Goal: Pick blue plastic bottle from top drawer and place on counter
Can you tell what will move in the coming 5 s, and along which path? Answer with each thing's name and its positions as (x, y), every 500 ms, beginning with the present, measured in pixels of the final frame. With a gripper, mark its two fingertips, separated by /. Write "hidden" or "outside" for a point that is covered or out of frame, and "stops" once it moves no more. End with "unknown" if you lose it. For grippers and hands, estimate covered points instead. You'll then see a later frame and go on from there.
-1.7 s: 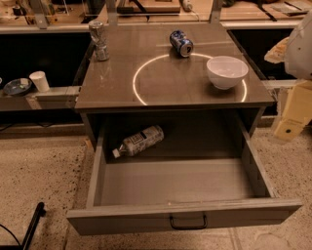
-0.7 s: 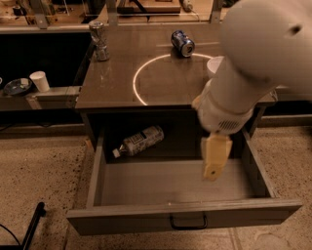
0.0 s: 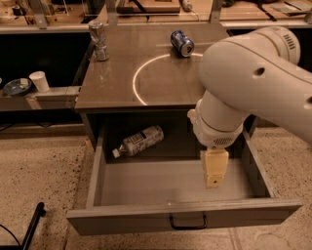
clear plastic bottle with blue label: (139, 141) (139, 141) (139, 141) (139, 141) (139, 141) (141, 142) (143, 146) (147, 151) (154, 155) stops
robot gripper with yellow fingers: (213, 187)/(188, 114) (181, 185)/(152, 121) (160, 186)/(128, 130) (147, 189)/(117, 139) (142, 187)/(118, 139) (141, 182)/(121, 138) (139, 179)/(124, 144) (135, 176)/(127, 156) (132, 174)/(129, 168) (129, 173)/(126, 168) (134, 175)/(124, 160)

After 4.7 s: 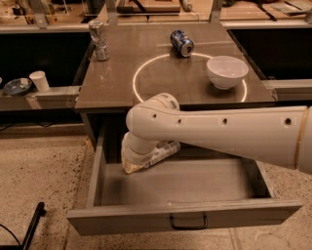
clear plastic bottle with blue label: (155, 156) (155, 155) (155, 154) (154, 153) (154, 154) (154, 154) (154, 155) (153, 156) (155, 153) (157, 148) (155, 145)
robot gripper with yellow fingers: (128, 173)/(125, 168) (136, 175)/(124, 156) (145, 178)/(122, 143) (149, 179)/(123, 137) (145, 177)/(126, 147) (141, 174)/(130, 156) (139, 175)/(130, 160) (137, 173)/(129, 157) (142, 166)/(134, 148) (148, 156)/(140, 137) (151, 147)/(143, 127)

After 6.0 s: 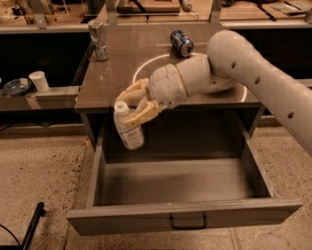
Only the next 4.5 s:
clear plastic bottle with blue label: (129, 126) (122, 101) (116, 75) (115, 57) (124, 54) (133, 52) (136, 52) (134, 53) stops
robot gripper with yellow fingers: (124, 124)/(117, 102) (118, 92)/(112, 71) (112, 61)/(108, 41) (110, 39)/(108, 20) (115, 35)/(117, 20) (121, 33)/(125, 21) (127, 34)/(131, 22) (126, 37)/(138, 20) (126, 47)/(154, 11) (129, 45)/(156, 5)

